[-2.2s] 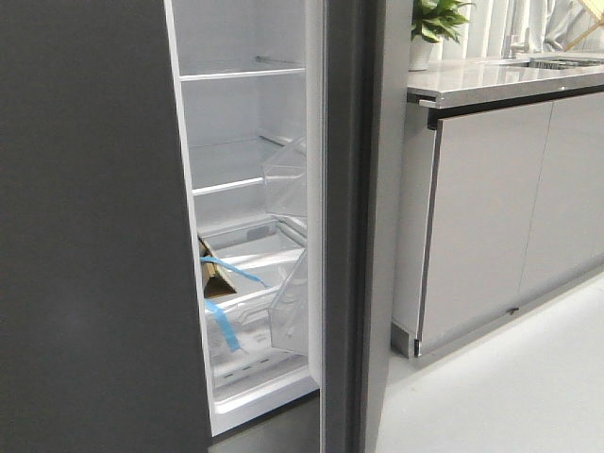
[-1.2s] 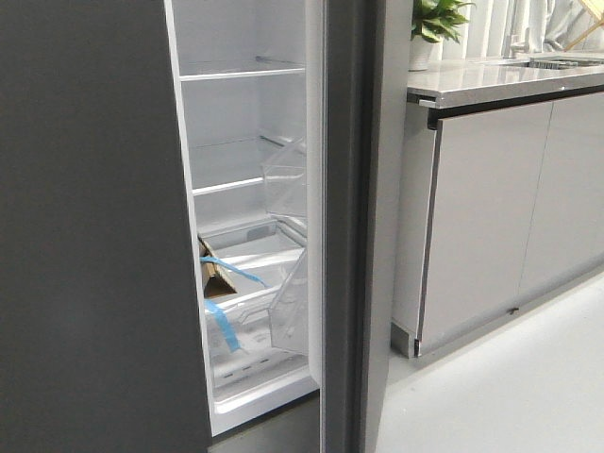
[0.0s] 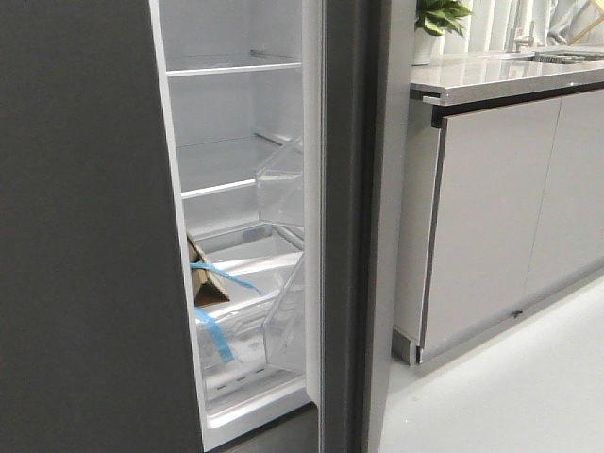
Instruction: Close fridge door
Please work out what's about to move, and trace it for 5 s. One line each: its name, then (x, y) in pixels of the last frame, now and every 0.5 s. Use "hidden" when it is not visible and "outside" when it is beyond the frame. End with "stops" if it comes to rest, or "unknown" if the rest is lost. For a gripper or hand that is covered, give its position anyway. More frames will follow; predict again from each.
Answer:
dark gray fridge door: (346, 226) (344, 228) (341, 229) (335, 230) (328, 230) (357, 228) (373, 227) (378, 227) (383, 227) (379, 226) (369, 226)

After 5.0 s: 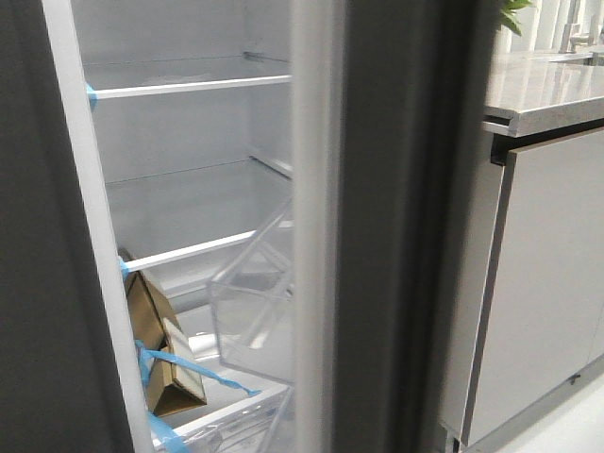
dark gray fridge door: (369, 226) (327, 224) (305, 222) (284, 221) (262, 220) stops

